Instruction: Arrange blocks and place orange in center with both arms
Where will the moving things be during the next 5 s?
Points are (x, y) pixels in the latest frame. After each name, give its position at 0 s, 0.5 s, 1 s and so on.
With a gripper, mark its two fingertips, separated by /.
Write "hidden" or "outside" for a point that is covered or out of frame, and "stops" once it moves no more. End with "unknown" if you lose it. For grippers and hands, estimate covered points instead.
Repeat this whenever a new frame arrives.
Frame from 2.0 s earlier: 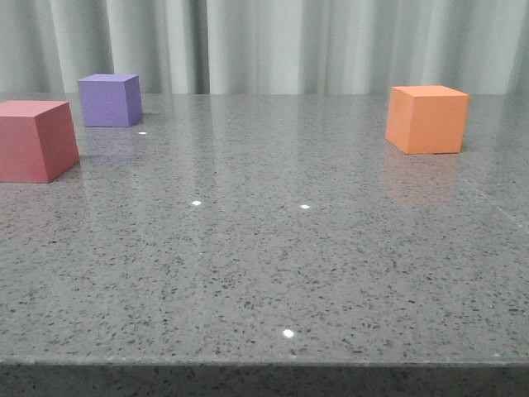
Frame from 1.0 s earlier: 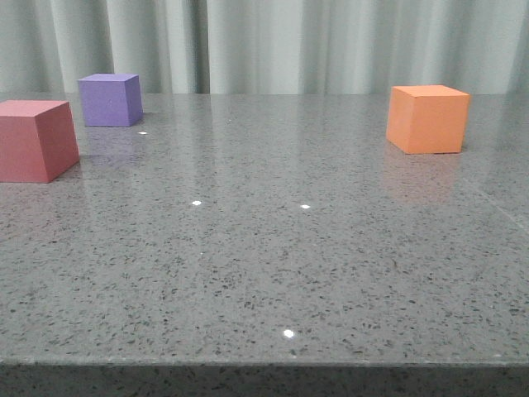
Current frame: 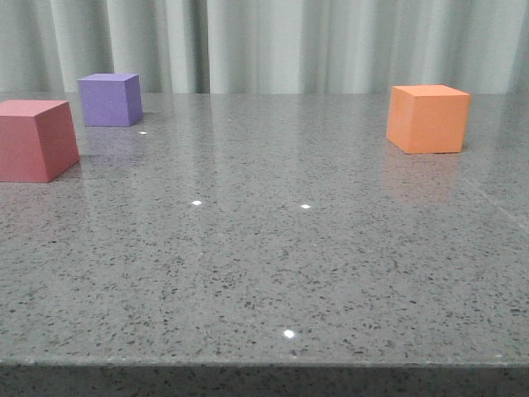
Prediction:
orange block: (427, 118) (427, 118) (427, 118) (427, 118) (432, 118) (420, 117) (326, 63) (275, 78) (250, 97) (226, 117) (226, 117)
right gripper: outside outside (411, 56)/(488, 59) (403, 85)/(477, 87) (404, 122)/(469, 110) (392, 118)/(456, 112) (292, 66)/(356, 61) (240, 76)/(305, 78) (213, 89)/(284, 97) (185, 102)/(262, 115) (197, 65)/(275, 77)

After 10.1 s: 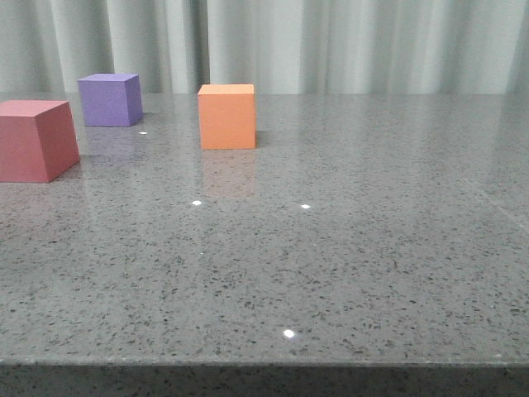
orange block: (226, 117) (226, 117) (226, 117) (226, 117) (226, 117) (229, 116) (210, 60) (124, 13) (54, 58) (60, 82) (67, 95)
left gripper: outside outside outside (179, 51)/(264, 48) (187, 78)/(267, 77) (198, 104)/(261, 104) (180, 50)/(240, 54) outside (12, 43)/(79, 49) (20, 71)/(84, 74) (26, 86)/(94, 91)

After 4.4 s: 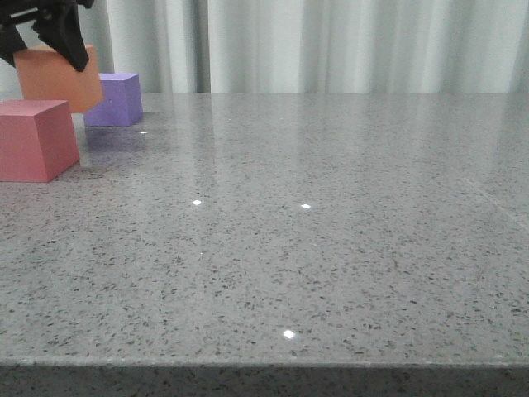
orange block: (59, 79) (65, 92) (72, 105) (76, 113) stops
left gripper: (19, 68)/(82, 71) (25, 83)/(92, 88) (31, 98)/(102, 104) (35, 108)/(107, 114) outside outside outside outside outside outside outside

